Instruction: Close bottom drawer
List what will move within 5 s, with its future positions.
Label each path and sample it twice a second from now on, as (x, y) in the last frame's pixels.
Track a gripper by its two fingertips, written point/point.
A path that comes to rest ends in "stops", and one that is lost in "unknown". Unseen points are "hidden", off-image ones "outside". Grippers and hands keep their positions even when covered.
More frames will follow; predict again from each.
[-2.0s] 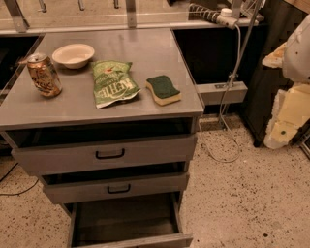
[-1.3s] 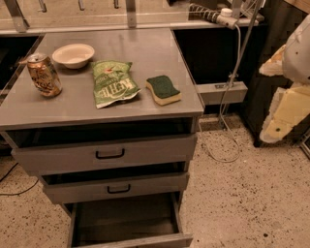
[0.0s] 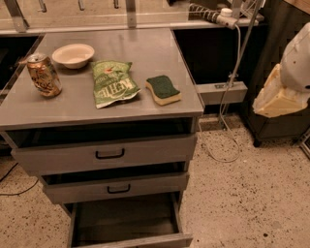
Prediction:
robot gripper with yellow fingers: (256, 112)/(254, 106) (236, 148)/(234, 141) (212, 188)/(211, 182) (206, 205)/(205, 199) (201, 223)/(200, 217) (196, 234)/(195, 228) (192, 245)/(191, 239) (185, 246)/(185, 245) (182, 246)/(182, 244) (179, 246)/(179, 246) (177, 246)/(177, 246)

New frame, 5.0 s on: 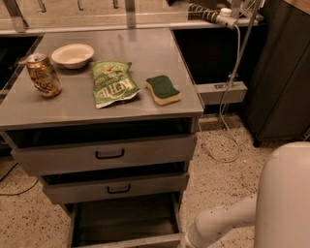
gray wooden drawer with black handle: (125, 223) (125, 223) (125, 223) (125, 223) (125, 223) (125, 222) (124, 220) (124, 219) (124, 216) (124, 212) (124, 210)
robot gripper with yellow fingers: (177, 246)/(177, 246) (176, 246)/(176, 246) (175, 246)/(175, 246) (173, 246)/(173, 246) (171, 246)/(170, 243) (170, 244)/(170, 240) (170, 245)/(170, 240) (168, 246)/(170, 237) (164, 246)/(172, 232) stops

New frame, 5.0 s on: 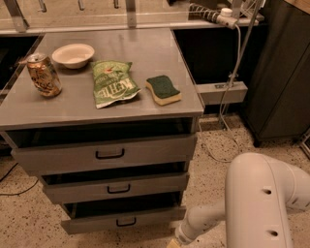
robot gripper with yellow fingers: (165, 246)/(172, 233) (170, 244)/(170, 238) (169, 237)/(169, 233) (168, 231)/(168, 228) (167, 226)/(166, 223) (166, 221)/(166, 218) (166, 218)/(166, 216) (165, 220)/(166, 214) (162, 225)/(166, 210) (159, 230)/(167, 206) (159, 229)/(167, 206)

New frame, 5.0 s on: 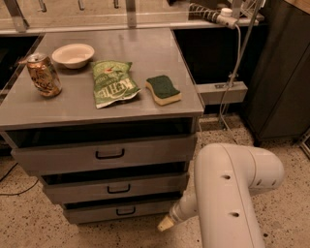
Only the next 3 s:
robot gripper with yellow fingers: (159, 229)/(167, 206) (163, 222)/(166, 211) (166, 217)/(166, 214) (166, 212)/(166, 210) (166, 210)/(166, 207) stops

